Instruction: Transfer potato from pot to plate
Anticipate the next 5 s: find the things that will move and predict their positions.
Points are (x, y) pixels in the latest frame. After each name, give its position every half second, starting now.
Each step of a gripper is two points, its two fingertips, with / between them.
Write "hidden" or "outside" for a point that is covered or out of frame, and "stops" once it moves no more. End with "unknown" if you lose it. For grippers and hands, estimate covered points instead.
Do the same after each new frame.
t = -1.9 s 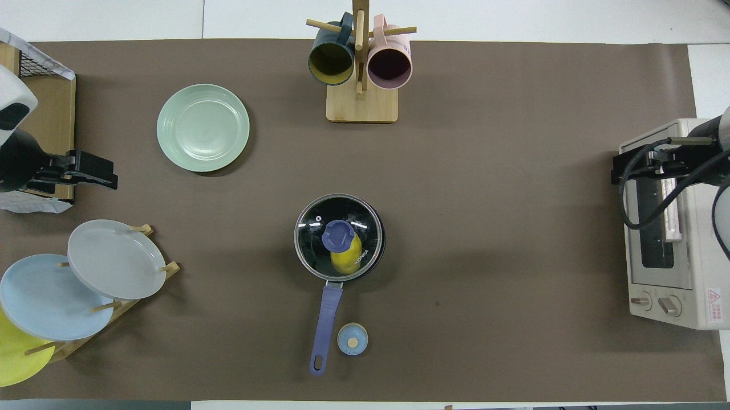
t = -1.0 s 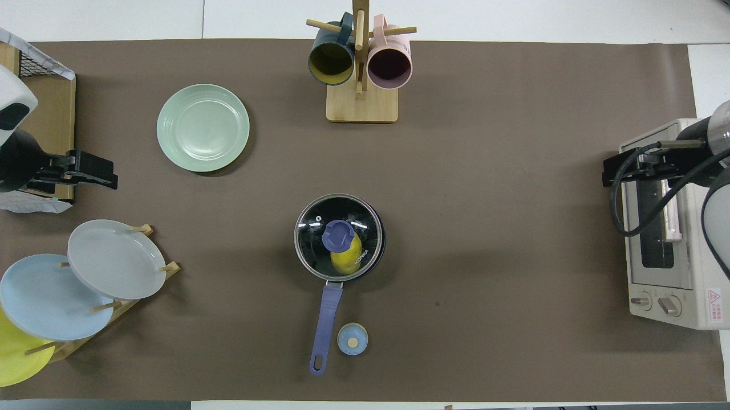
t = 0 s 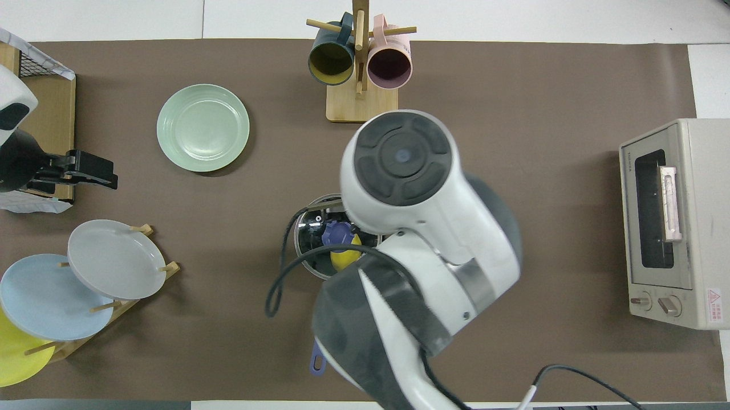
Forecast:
glass lid with blue knob: (339, 237) (339, 237) (339, 237) (339, 237) (342, 234) (352, 222) (436, 185) (510, 182) (527, 203) stops
robot's left gripper: (111, 181)/(51, 186) (111, 181)/(51, 186) (111, 181)/(51, 186) (111, 181)/(51, 186) (111, 181)/(51, 185) (111, 181)/(51, 185) (110, 178)/(51, 183) (133, 166)/(74, 171) (283, 203)/(227, 209) (356, 225)/(311, 229) (358, 230)/(316, 233)
robot's right gripper: (402, 209)/(347, 216) (356, 225)/(309, 235) (360, 227)/(315, 237) (359, 230)/(318, 239) (354, 232)/(323, 239) (359, 223)/(326, 230) (455, 171)/(422, 182) (535, 166)/(507, 178) (547, 192)/(521, 204) (556, 194)/(521, 208) (589, 175)/(543, 191)

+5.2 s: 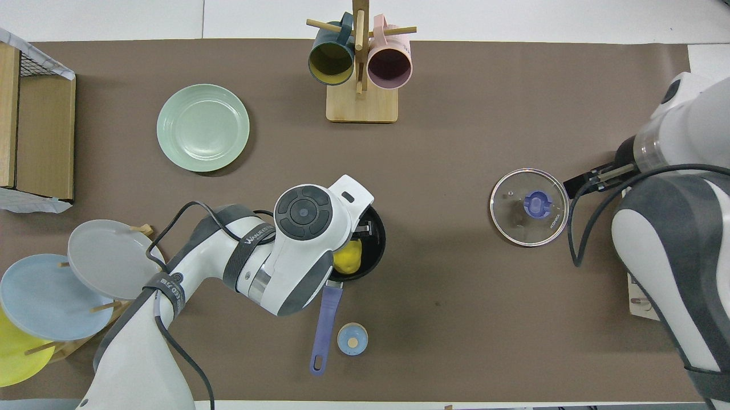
yellow potato: (346, 252) (346, 252) (342, 254) (339, 250) (335, 243) (259, 177) (200, 145) (191, 134) (195, 133) stops
robot's left gripper: (360, 232)/(319, 235) (360, 234)/(319, 238) (351, 238)/(327, 240) (354, 237)/(330, 240) (347, 222)/(321, 227) (269, 153)/(241, 163) (196, 121)/(169, 125) (203, 117)/(179, 120) (205, 116)/(181, 118) (205, 107)/(165, 109) (107, 108)/(52, 115)
robot's right gripper: (624, 171)/(571, 189) (667, 199)/(608, 213) (679, 189)/(619, 199) (677, 185)/(616, 195) (697, 185)/(635, 192) (692, 184)/(631, 191) (691, 184)/(630, 191) (683, 184)/(624, 191) stops

